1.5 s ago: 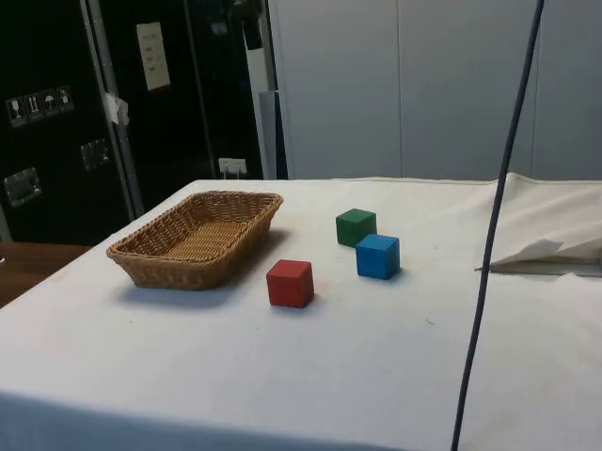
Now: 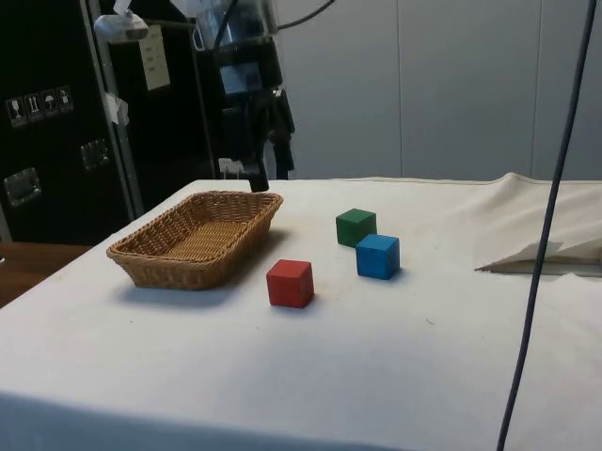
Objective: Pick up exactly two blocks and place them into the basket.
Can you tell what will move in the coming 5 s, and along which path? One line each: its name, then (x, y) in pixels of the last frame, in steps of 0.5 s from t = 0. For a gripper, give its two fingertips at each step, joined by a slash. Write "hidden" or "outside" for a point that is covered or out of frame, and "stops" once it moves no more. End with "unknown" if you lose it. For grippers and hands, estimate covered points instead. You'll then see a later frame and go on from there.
red block: (290, 284) (290, 284) (290, 284) (290, 284) (290, 284) (290, 284) (290, 284) (287, 280) (281, 260) (267, 231) (241, 205)
robot gripper: (260, 190)/(286, 169) (269, 221)/(292, 197) (278, 253)/(299, 224) (284, 281)/(303, 249) (281, 297)/(299, 264) (278, 310)/(295, 276) (278, 306)/(294, 276) (281, 296)/(290, 276) (272, 276)/(285, 257) (259, 247)/(272, 227) (231, 222)/(245, 202)

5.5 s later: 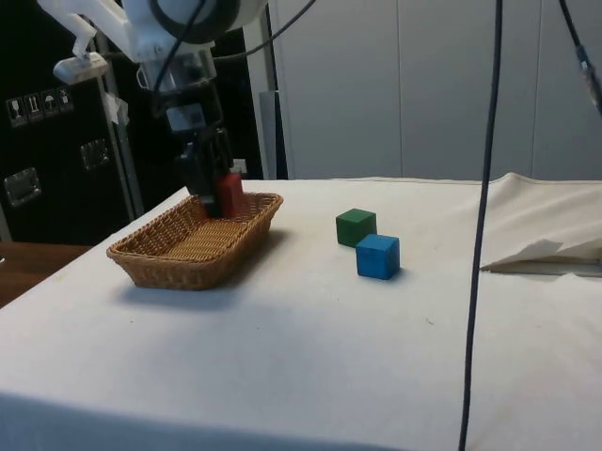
red block: (222, 195) (206, 208) (189, 221) (191, 232) (193, 241) stops
robot gripper: (213, 212)/(228, 193) (196, 224)/(211, 205) (180, 236)/(195, 217) (181, 247)/(196, 227) (181, 258)/(198, 233) (182, 255)/(204, 228) (194, 238)/(212, 213) (204, 218)/(222, 195) (235, 208)/(249, 185) (274, 205)/(285, 182) (300, 203)/(309, 180)

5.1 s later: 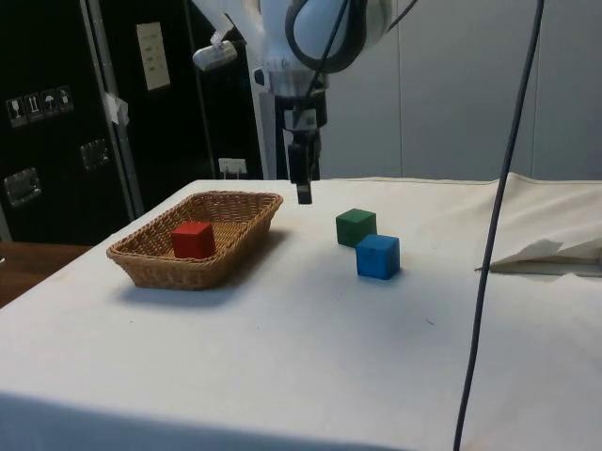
green block: (357, 228) (357, 228) (357, 228) (357, 228) (357, 228) (357, 228) (357, 228) (358, 225) (356, 219) (343, 196) (329, 175)
robot gripper: (305, 203)/(313, 179) (316, 198)/(325, 176) (334, 205)/(344, 182) (353, 211)/(363, 189) (350, 218)/(366, 196) (345, 222)/(365, 201) (348, 228)/(367, 208) (353, 226)/(365, 213) (350, 220)/(362, 207) (337, 195)/(350, 183) (324, 172)/(337, 162)

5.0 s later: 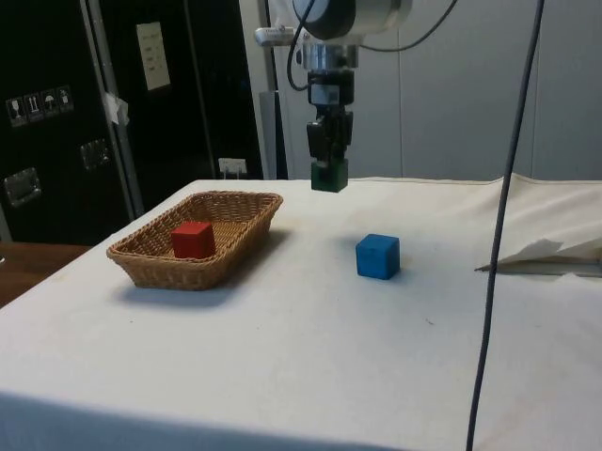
green block: (329, 175) (307, 163) (284, 152) (261, 147) (240, 169) (233, 199) (234, 206) (235, 213) (239, 222) stops
robot gripper: (324, 172)/(337, 162) (300, 161)/(314, 151) (277, 149)/(291, 139) (253, 144)/(268, 135) (231, 168)/(248, 157) (225, 198)/(241, 186) (225, 205)/(241, 193) (225, 212)/(243, 198) (221, 214)/(243, 195) (205, 205)/(228, 185) (196, 199)/(219, 179)

